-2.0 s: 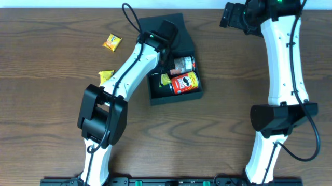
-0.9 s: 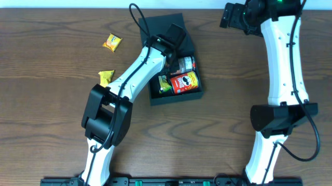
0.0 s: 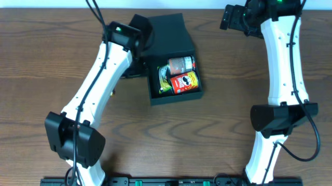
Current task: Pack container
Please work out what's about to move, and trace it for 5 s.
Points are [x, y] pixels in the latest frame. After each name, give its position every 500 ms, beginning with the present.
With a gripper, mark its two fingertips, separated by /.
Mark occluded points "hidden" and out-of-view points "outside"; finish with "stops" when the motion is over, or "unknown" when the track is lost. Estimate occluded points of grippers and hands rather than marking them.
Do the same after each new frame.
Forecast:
long yellow snack packet: [105, 83] [105, 83] [105, 83] [105, 83] [106, 83] [107, 83] [110, 84] [114, 83] stops
left gripper: [125, 74]/[144, 74] [94, 81]/[116, 79] [96, 81]/[117, 80] [98, 81]/[117, 80] [100, 83]/[113, 82] [104, 82]/[111, 82] [106, 81]/[114, 80] [108, 77]/[120, 76] [110, 75]/[125, 75] [110, 79]/[127, 79] [110, 83]/[125, 82]

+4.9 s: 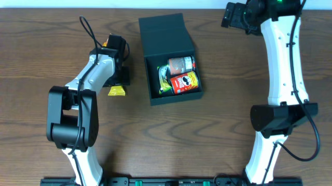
long yellow snack packet: [117, 83] [117, 83] [117, 83] [117, 80] [124, 67] [142, 65] [154, 68] [155, 73] [155, 78] stops
left gripper: [109, 83]/[126, 82] [112, 82]/[123, 82] [114, 82]/[121, 82] [115, 78]/[120, 78] [121, 66]/[127, 66] [139, 64]/[145, 64] [148, 65]/[156, 65] [133, 54]/[145, 54] [117, 43]/[135, 43] [96, 35]/[113, 40] [104, 42]/[119, 49]
right gripper: [224, 26]/[247, 33] [224, 26]/[247, 33] [224, 26]/[247, 33] [224, 26]/[247, 33] [224, 26]/[247, 33] [224, 25]/[247, 32] [224, 25]/[247, 32] [224, 26]/[247, 33] [224, 27]/[247, 34] [223, 31]/[245, 37] [216, 50]/[238, 53]

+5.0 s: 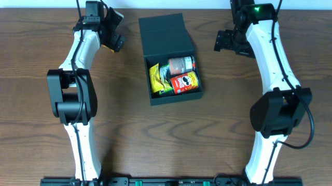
small yellow-orange snack packet: [112, 42] [112, 42] hidden hidden hidden hidden [114, 38] [122, 43] [148, 64] [158, 84] [156, 92]
left gripper: [104, 42]/[119, 49] [105, 43]/[120, 50] [106, 44]/[120, 50] [107, 44]/[119, 49] [107, 45]/[117, 48] [108, 45]/[116, 48] [108, 40]/[117, 43] [117, 44]/[126, 47] [142, 63]/[150, 67] [154, 80]/[162, 83] [154, 83]/[163, 85]

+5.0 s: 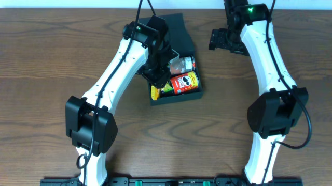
left gripper: [154, 83]/[163, 85] [148, 82]/[158, 85] [148, 84]/[156, 87] [151, 87]/[156, 89] [154, 88]/[159, 89] [154, 85]/[159, 87] [157, 87]/[161, 89] [159, 90]/[164, 91] [158, 88]/[162, 90] [139, 73]/[144, 74] [120, 58]/[126, 58]
right gripper: [211, 49]/[232, 52] [210, 49]/[232, 52] [210, 50]/[231, 53] [210, 50]/[231, 53] [210, 50]/[231, 53] [210, 50]/[231, 53] [210, 50]/[231, 53] [210, 50]/[231, 53] [209, 50]/[230, 53] [202, 54]/[223, 56] [196, 58]/[215, 59]

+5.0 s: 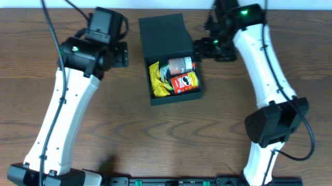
green and yellow snack packet: [165, 79] [165, 79] [165, 79] [165, 78] [163, 76] [160, 71] [160, 70] [160, 69] [160, 69] [161, 63] [163, 66]
long yellow snack packet: [155, 76] [155, 76] [155, 76] [155, 75] [153, 73] [150, 67] [150, 64] [150, 64] [150, 64] [151, 57] [154, 61]
small yellow-orange snack packet: [161, 91] [161, 91] [161, 91] [161, 90] [158, 88] [151, 81] [150, 78] [149, 77] [149, 77] [150, 72] [155, 77]
dark box with hinged lid: [170, 59] [170, 59] [170, 59] [170, 59] [169, 57] [167, 50] [168, 51] [169, 52] [169, 52] [169, 48] [171, 49]
red Pringles can: [184, 83] [184, 83] [184, 83] [184, 82] [182, 81] [176, 79] [175, 77] [175, 77] [175, 77] [175, 71] [179, 73]
brown and silver can: [182, 65] [182, 65] [182, 65] [182, 65] [181, 64] [178, 61] [178, 60] [178, 60] [178, 60] [179, 54] [181, 55]
left gripper: [120, 58]/[126, 58] [122, 49]/[126, 48] [128, 47]/[130, 45] [137, 50]/[139, 48] [141, 43]/[143, 41] [142, 35]/[144, 33] [146, 34]/[148, 32] [136, 39]/[138, 36] [142, 39]/[144, 37] [145, 35]/[147, 33] [145, 42]/[146, 40]
right gripper: [196, 58]/[215, 59] [205, 42]/[217, 43] [206, 36]/[211, 39] [197, 41]/[199, 44] [193, 39]/[195, 41] [193, 37]/[195, 39] [196, 38]/[198, 41] [201, 41]/[202, 43] [195, 42]/[197, 45] stops

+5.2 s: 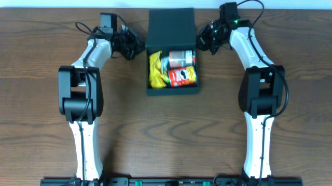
green and yellow snack packet: [165, 70] [165, 77] [164, 74] [162, 68] [161, 60] [160, 54] [161, 54] hidden hidden hidden hidden
long yellow snack packet: [155, 65] [155, 73] [154, 70] [152, 64] [151, 56] [151, 49] [152, 47] hidden hidden hidden hidden
small yellow-orange snack packet: [158, 82] [161, 90] [159, 87] [156, 81] [154, 74] [152, 69] [153, 67] hidden hidden hidden hidden
dark box with hinged lid: [172, 52] [170, 58] [169, 56] [169, 49] [169, 43] [169, 38] [170, 37] [170, 47] [170, 54] stops
red Pringles can: [182, 76] [184, 82] [182, 79] [180, 74] [178, 69] [176, 65] [177, 65] hidden hidden hidden hidden
brown and silver can: [182, 58] [182, 64] [181, 61] [179, 56] [179, 50] [179, 45] [180, 46] hidden hidden hidden hidden
left gripper: [145, 49]/[146, 47] [143, 58]/[145, 56] [141, 45]/[143, 43] [141, 37]/[143, 35] [142, 26]/[143, 24] [143, 16]/[145, 14] [144, 12]/[146, 10] [148, 16]/[150, 14] [138, 23]/[140, 21] [131, 41]/[132, 39] [138, 58]/[140, 56]
right gripper: [196, 42]/[197, 45] [193, 47]/[195, 49] [191, 40]/[193, 42] [192, 34]/[194, 37] [194, 27]/[195, 30] [196, 22]/[198, 25] [198, 15]/[199, 18] [192, 10]/[193, 13] [199, 18]/[200, 20] [205, 37]/[206, 39] [200, 51]/[201, 53]

